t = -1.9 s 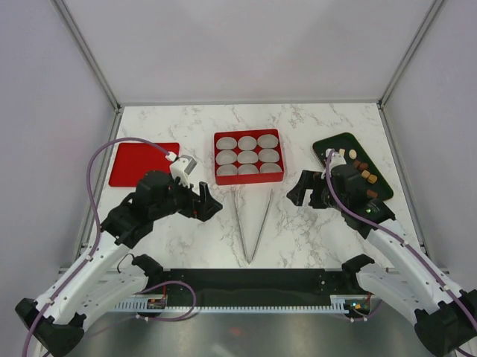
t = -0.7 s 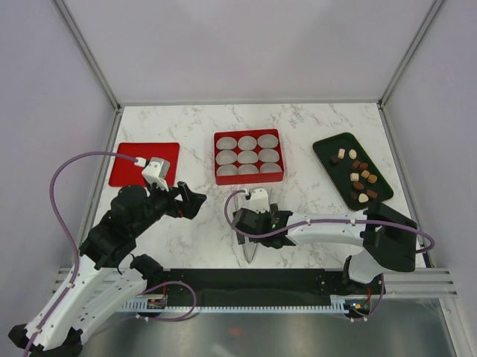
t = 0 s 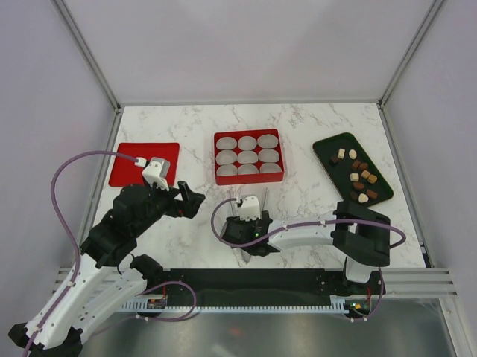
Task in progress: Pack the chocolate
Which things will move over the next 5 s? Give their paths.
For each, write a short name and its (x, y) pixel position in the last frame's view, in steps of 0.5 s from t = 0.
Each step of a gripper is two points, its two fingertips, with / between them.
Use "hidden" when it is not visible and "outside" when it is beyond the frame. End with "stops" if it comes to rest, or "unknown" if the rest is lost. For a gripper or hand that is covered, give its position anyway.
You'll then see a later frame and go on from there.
metal tongs: (248, 222) (254, 225) (252, 225) (252, 224) (256, 221) (282, 207) (312, 184) (335, 158) (335, 160) (336, 164) (335, 165)
robot's right gripper: (238, 236)/(260, 232) (248, 244)/(272, 237) (241, 239)/(266, 234) (241, 236)/(265, 232) (243, 234)/(264, 231) (261, 230)/(278, 226) (307, 184)/(324, 185) (325, 168)/(339, 171) (328, 168)/(339, 171) (328, 174)/(339, 178) (330, 175)/(343, 178)

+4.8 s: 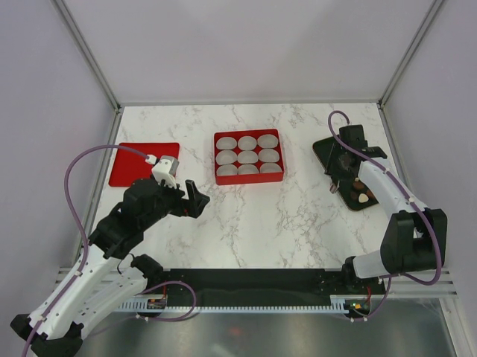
metal tongs: (335, 165) (335, 165) (336, 164) (325, 156) (296, 149) (282, 150) (281, 151) (280, 149) (296, 143) (323, 145) (339, 155)
robot's right gripper: (329, 174)/(341, 177) (331, 175)/(343, 179) (332, 175)/(340, 177) (330, 161)/(338, 163) (284, 156)/(291, 156) (279, 152)/(286, 151) (277, 153)/(285, 153) (276, 154)/(287, 153) (281, 145)/(292, 144) (329, 162)/(341, 163) (335, 164)/(346, 166)

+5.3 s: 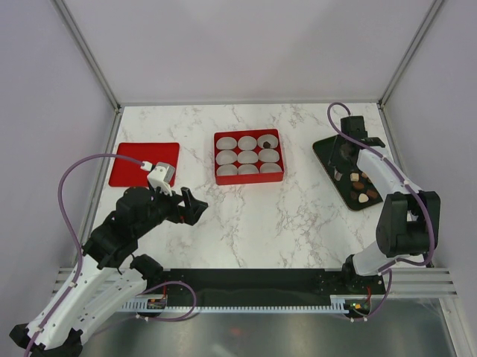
metal tongs: (341, 156) (340, 158) (340, 159) (325, 154) (286, 150) (259, 156) (258, 154) (257, 153) (271, 149) (309, 148) (343, 152)
robot's right gripper: (334, 165)/(345, 168) (334, 166)/(342, 168) (334, 168)/(341, 170) (332, 164)/(339, 165) (278, 151)/(284, 150) (258, 160)/(264, 159) (255, 158)/(262, 156) (253, 158)/(263, 156) (261, 154)/(271, 152) (311, 154)/(322, 154) (339, 161)/(351, 164)

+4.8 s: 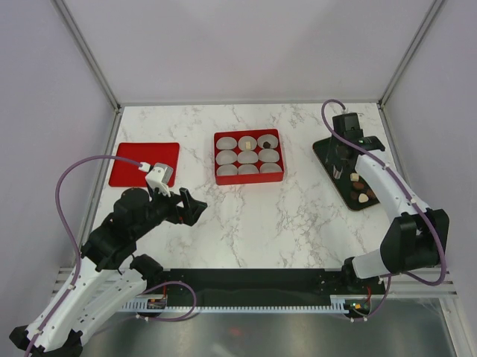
metal tongs: (338, 152) (352, 153) (352, 160) (350, 161) (348, 161) (347, 159) (347, 157) (317, 146) (246, 151) (240, 152) (243, 146)
robot's right gripper: (334, 161)/(346, 163) (345, 162)/(358, 166) (344, 166)/(355, 171) (340, 167)/(349, 170) (340, 167)/(348, 170) (338, 168)/(346, 170) (339, 165)/(347, 167) (311, 150)/(319, 151) (240, 156)/(248, 155) (236, 159)/(244, 158) (236, 157)/(246, 154)

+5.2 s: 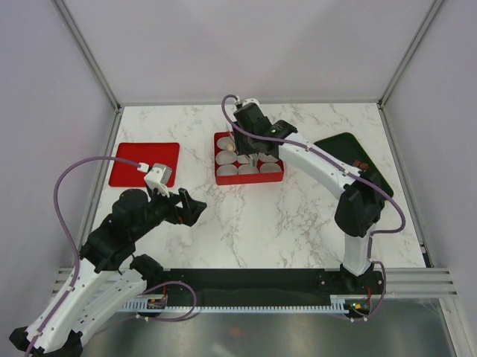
metal tongs: (245, 144) (318, 155) (345, 167) (352, 169) (350, 170) (342, 166) (312, 164) (278, 166) (277, 167) (279, 161) (298, 156)
brown rectangular chocolate: (356, 164) hidden hidden hidden hidden hidden hidden hidden hidden hidden (271, 158)
robot's right gripper: (239, 149)/(250, 146) (311, 164)/(323, 165) (346, 181)/(358, 184) (344, 179)/(355, 182) (342, 178)/(350, 181) (339, 175)/(346, 177) (305, 161)/(312, 162) (274, 172)/(280, 171) (275, 172)/(283, 171) (271, 165)/(281, 163) (298, 157)/(308, 157)

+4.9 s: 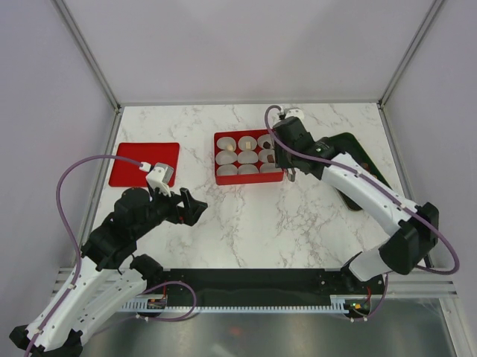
metal tongs: (285, 153) (334, 166) (350, 177) (353, 179) (351, 181) (347, 183) (335, 175) (289, 161) (257, 171) (258, 170) (257, 167)
robot's right gripper: (280, 159)/(290, 157) (328, 173)/(339, 175) (344, 188)/(355, 191) (343, 188)/(354, 192) (341, 187)/(351, 191) (340, 189)/(349, 191) (335, 178)/(342, 180) (283, 164)/(290, 164) (255, 176)/(261, 174) (254, 174)/(263, 173) (254, 169)/(264, 168)

